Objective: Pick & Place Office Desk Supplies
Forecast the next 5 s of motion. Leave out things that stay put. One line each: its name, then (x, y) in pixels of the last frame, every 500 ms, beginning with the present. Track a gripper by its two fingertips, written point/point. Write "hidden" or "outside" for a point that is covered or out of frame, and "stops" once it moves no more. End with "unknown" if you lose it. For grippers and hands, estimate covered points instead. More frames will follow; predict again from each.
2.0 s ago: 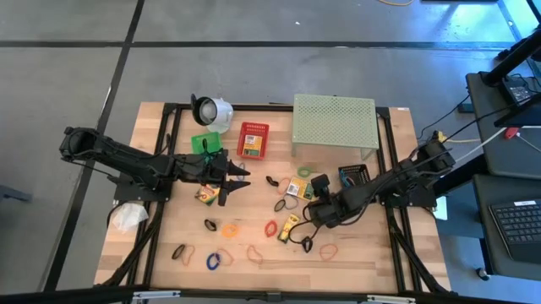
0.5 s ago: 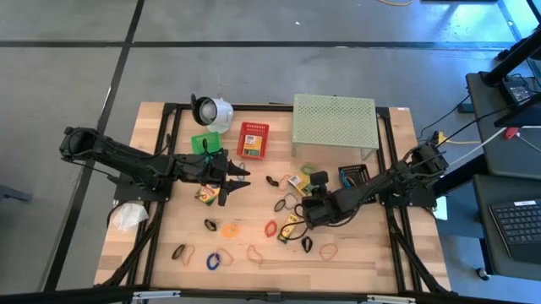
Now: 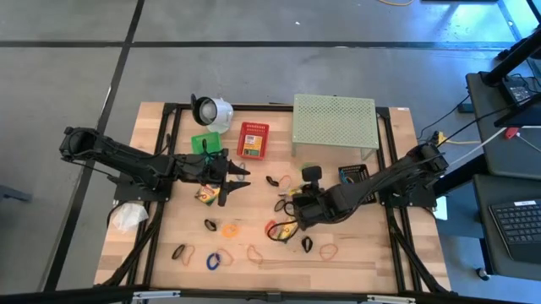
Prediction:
yellow crayon box: (297, 190) (288, 187) (280, 183) (276, 184) (272, 185) (268, 180) (261, 153) (255, 131) (255, 133) (255, 138) (253, 142)
robot's left gripper: (250, 174)/(250, 183) (254, 167)/(256, 179) (267, 182)/(267, 194) (272, 179)/(272, 190) (272, 185)/(272, 187) (270, 184)/(270, 186) (258, 157)/(259, 159) (252, 135)/(253, 136) (253, 140)/(254, 141) (253, 142)/(256, 145) (259, 131)/(265, 137)
robot's right gripper: (301, 187)/(301, 187) (290, 180)/(290, 180) (288, 177)/(288, 177) (282, 179)/(282, 179) (282, 181)/(282, 181) (281, 184)/(285, 171) (301, 185)/(306, 173) (309, 199)/(315, 188) stops

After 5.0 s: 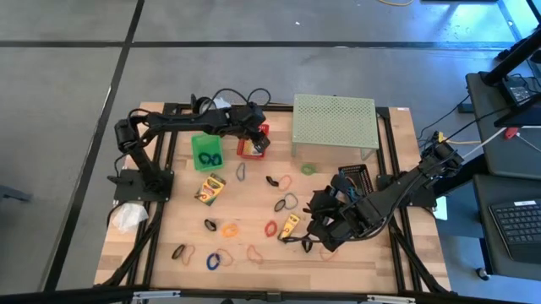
robot's left gripper: (259, 131)/(265, 137) (266, 132)/(270, 139) (263, 156)/(265, 165) (254, 164)/(256, 173) (254, 169)/(255, 178) stops
robot's right gripper: (308, 203)/(314, 192) (309, 210)/(313, 198) (307, 229)/(306, 217) (298, 230)/(293, 218) (295, 232)/(287, 222) (295, 232)/(286, 223) (292, 233)/(282, 222) (293, 233)/(282, 222) (294, 234)/(284, 224) (292, 233)/(285, 226) (289, 231)/(288, 229)

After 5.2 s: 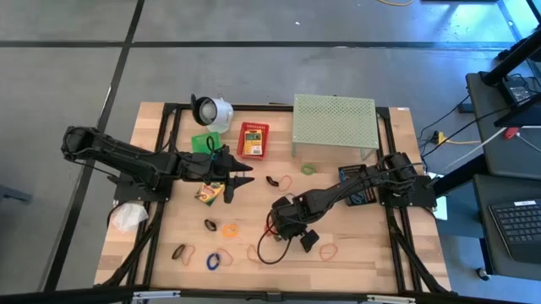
robot's left gripper: (253, 169)/(254, 178) (253, 174)/(254, 183) (255, 187)/(256, 195) (268, 212)/(268, 217) (272, 215)/(274, 220) (273, 213)/(275, 218) (273, 217)/(274, 223) stops
robot's right gripper: (290, 231)/(288, 229) (293, 229)/(291, 227) (290, 223)/(288, 221) (282, 216)/(280, 213) (283, 217)/(281, 215) (280, 217)/(279, 214) (277, 216)/(276, 213) (275, 216)/(273, 213) (275, 216)/(273, 213) stops

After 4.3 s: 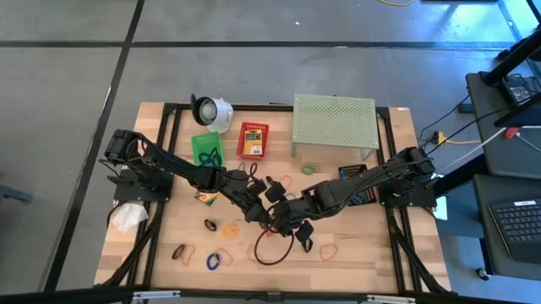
yellow crayon box: hidden hidden hidden hidden hidden hidden (278, 211) (276, 204) (264, 172) (251, 141) (252, 133)
robot's left gripper: (273, 219)/(274, 222) (273, 219)/(274, 222) (274, 220)/(274, 222) (274, 220)/(275, 221) (276, 219)/(276, 220) (277, 216)/(277, 217) (279, 213)/(279, 214) (280, 205)/(280, 206) (276, 184)/(276, 185) (246, 146)/(247, 147) (244, 139)/(245, 140)
robot's right gripper: (275, 216)/(273, 214) (274, 218)/(271, 213) (273, 220)/(268, 212) (273, 219)/(268, 209) (275, 219)/(269, 206) (276, 216)/(271, 204) (278, 213)/(274, 200) (283, 215)/(280, 202) (295, 215)/(293, 201) (303, 212)/(303, 198) (296, 223)/(299, 210)

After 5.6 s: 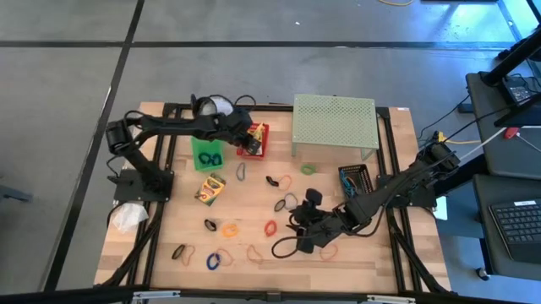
robot's left gripper: (252, 142)/(254, 142) (251, 145)/(252, 146) (249, 144)/(253, 146) (252, 138)/(259, 142) (238, 140)/(244, 146) (223, 161)/(229, 170) (216, 168)/(224, 177) (239, 183)/(244, 193) (242, 178)/(246, 189) (246, 170)/(250, 180) (251, 170)/(253, 181)
robot's right gripper: (287, 226)/(290, 213) (289, 231)/(291, 218) (288, 232)/(290, 219) (287, 234)/(289, 221) (288, 235)/(290, 222) (288, 235)/(290, 222) (291, 237)/(292, 224) (293, 221)/(291, 208) (288, 206)/(286, 194) (283, 202)/(280, 190) (283, 207)/(280, 196)

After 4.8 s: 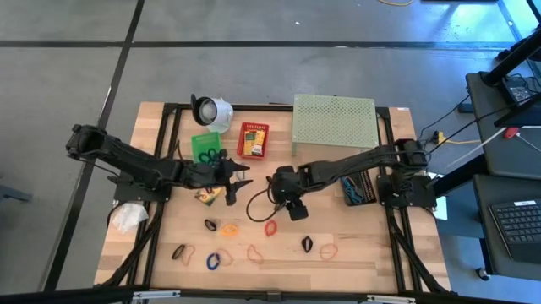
robot's right gripper: (283, 205)/(280, 194) (282, 209)/(279, 199) (281, 211)/(278, 201) (280, 211)/(278, 205) (280, 207)/(280, 207) (297, 197)/(297, 197) (321, 188)/(321, 188) (346, 191)/(346, 191) (356, 195)/(356, 195) stops

